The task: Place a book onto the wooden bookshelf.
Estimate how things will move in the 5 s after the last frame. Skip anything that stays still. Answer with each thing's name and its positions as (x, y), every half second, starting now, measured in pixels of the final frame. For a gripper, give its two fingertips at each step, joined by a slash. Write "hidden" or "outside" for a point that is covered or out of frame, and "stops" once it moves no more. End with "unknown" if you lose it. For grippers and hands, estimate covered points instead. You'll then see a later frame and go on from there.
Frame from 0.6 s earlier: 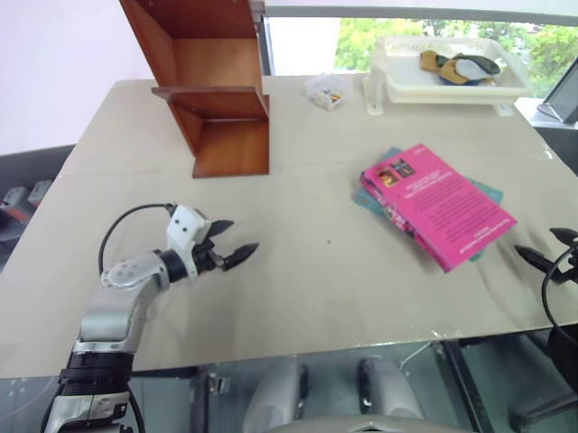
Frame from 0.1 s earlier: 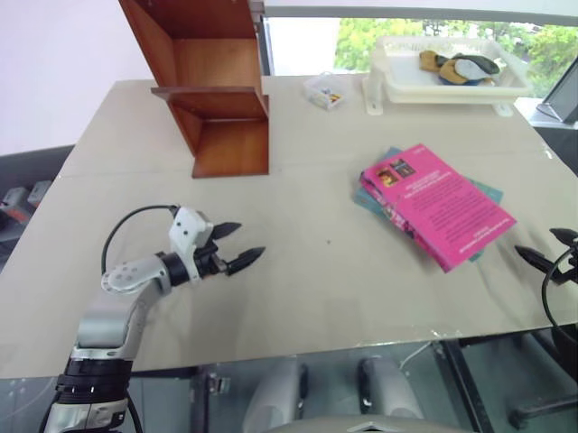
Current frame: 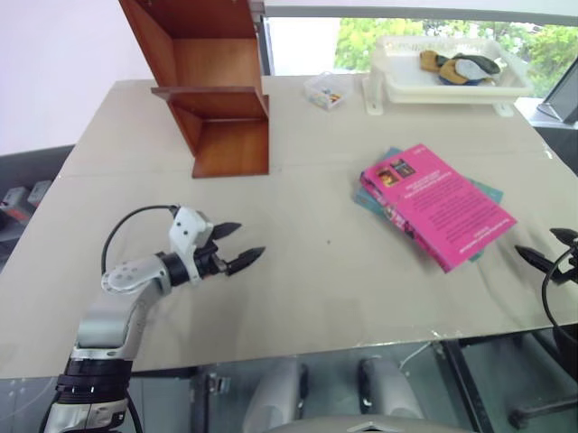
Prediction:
pink book: (435, 204) (432, 203) (429, 202) (427, 202) (412, 205) (380, 213) (347, 220) (353, 221) (356, 221) (359, 221) (351, 202)
teal book: (428, 200) (425, 200) (423, 199) (421, 198) (408, 201) (380, 208) (352, 215) (358, 216) (360, 217) stops
left gripper: (242, 225)/(266, 247) (248, 219)/(268, 246) (255, 214)/(270, 246) (256, 212)/(271, 245) (253, 211)/(270, 244) (254, 212)/(272, 242) (256, 213)/(274, 241) (284, 227)/(296, 248) (319, 240)/(322, 259) (354, 253)/(349, 270) (350, 248)/(344, 262)
right gripper: (514, 245)/(549, 229) (509, 210)/(536, 204) (505, 174)/(522, 178) (488, 162)/(499, 169) (456, 172)/(463, 180) (437, 182)/(443, 195) (417, 191)/(424, 211) (456, 198)/(458, 219) (483, 212)/(478, 240) (510, 226)/(499, 262) (509, 223)/(496, 259)

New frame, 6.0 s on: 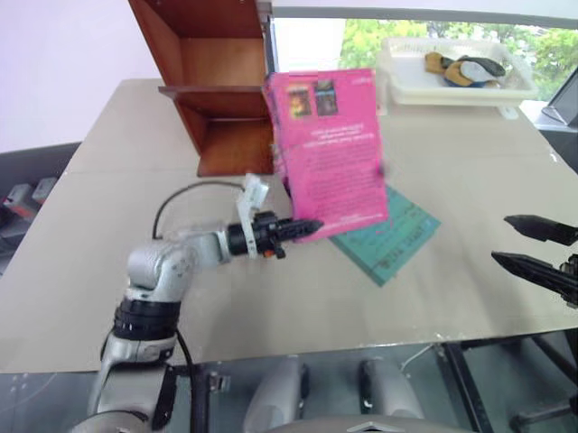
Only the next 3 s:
pink book: (329, 155) (437, 74) (339, 79) (250, 52) (224, 69) (223, 73) (217, 75)
left gripper: (324, 224)/(320, 234) (363, 108)/(358, 99) (299, 89)/(299, 74) (229, 60)/(229, 46) (204, 75)/(204, 60) (172, 91)/(175, 67) (202, 102)/(240, 143)
right gripper: (504, 218)/(491, 253) (497, 213)/(480, 244) (501, 175)/(493, 206) (506, 128)/(508, 160) (497, 118)/(503, 147) (502, 129)/(508, 156) (513, 169)/(517, 195)

